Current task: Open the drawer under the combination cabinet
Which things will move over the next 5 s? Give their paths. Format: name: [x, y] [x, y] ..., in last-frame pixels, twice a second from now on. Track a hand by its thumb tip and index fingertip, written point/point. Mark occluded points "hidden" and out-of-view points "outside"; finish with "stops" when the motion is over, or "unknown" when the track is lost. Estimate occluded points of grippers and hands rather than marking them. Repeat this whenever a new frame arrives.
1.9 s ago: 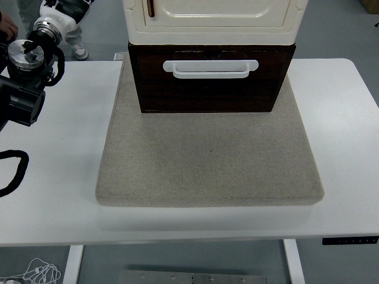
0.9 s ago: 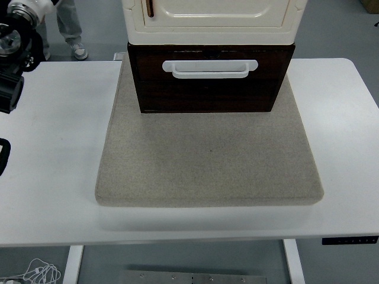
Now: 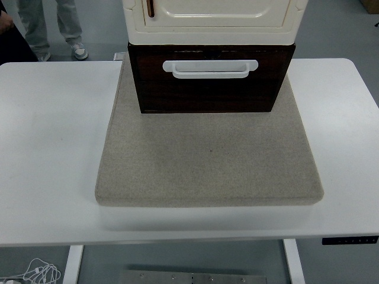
black and white robot hand: outside outside outside [194, 74]/[241, 21] [177, 92]/[219, 54] [175, 95]/[214, 57] [179, 96]/[213, 58] [186, 99]/[217, 61] [192, 101]/[220, 63] stops

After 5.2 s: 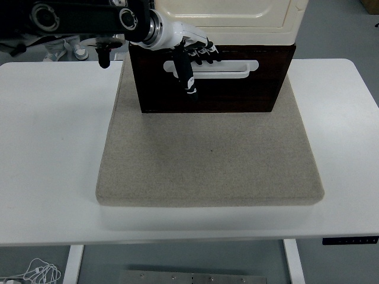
dark wooden drawer with white handle: [211, 65] [211, 65] [211, 65] [211, 66] [211, 68] [211, 70] [211, 71] [211, 72] [212, 73] [212, 75] [213, 77]
black and white robot hand: [194, 100]/[220, 61] [197, 102]/[222, 63] [201, 105]/[226, 67] [203, 110]/[229, 73] [202, 112]/[228, 76] [198, 115]/[227, 79] [195, 116]/[226, 81] [194, 117]/[225, 82] [194, 121]/[226, 86] [194, 125]/[227, 91] [193, 129]/[227, 96]

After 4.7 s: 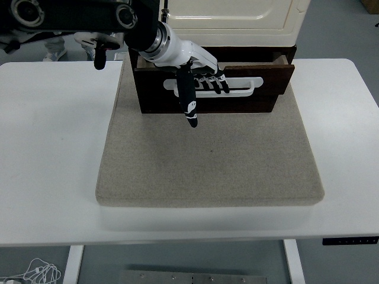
dark wooden drawer with white handle: [213, 76] [213, 77] [214, 81] [214, 83] stops
black and white robot hand: [194, 127]/[227, 92] [192, 131]/[227, 98] [191, 137]/[229, 105] [189, 141]/[229, 110] [187, 147]/[230, 116] [231, 105]/[286, 61] [275, 63]/[343, 4] outside outside outside outside

